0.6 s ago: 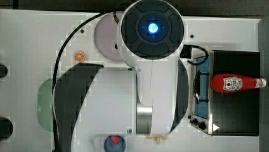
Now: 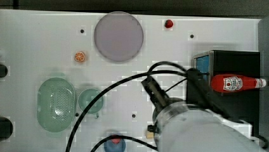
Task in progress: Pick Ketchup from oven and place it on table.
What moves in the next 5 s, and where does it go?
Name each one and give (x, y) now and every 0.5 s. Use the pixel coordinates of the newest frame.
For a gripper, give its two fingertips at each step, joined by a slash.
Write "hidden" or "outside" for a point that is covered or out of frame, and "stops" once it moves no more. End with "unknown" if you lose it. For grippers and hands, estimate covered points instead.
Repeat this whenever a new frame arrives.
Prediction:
red ketchup bottle: (237, 83) (237, 83) (237, 83) (237, 83) (235, 84) (235, 79) (239, 74) (242, 71) hidden hidden hidden
gripper: (171, 118)/(151, 89) (197, 100)/(185, 73) (237, 104)/(234, 79) (247, 101)/(247, 78) (236, 94)/(238, 72) (231, 89)/(232, 74) (238, 87)/(238, 72) (242, 78)/(238, 57) (162, 63)/(149, 44) (124, 79)/(111, 66) (142, 88)/(132, 77)

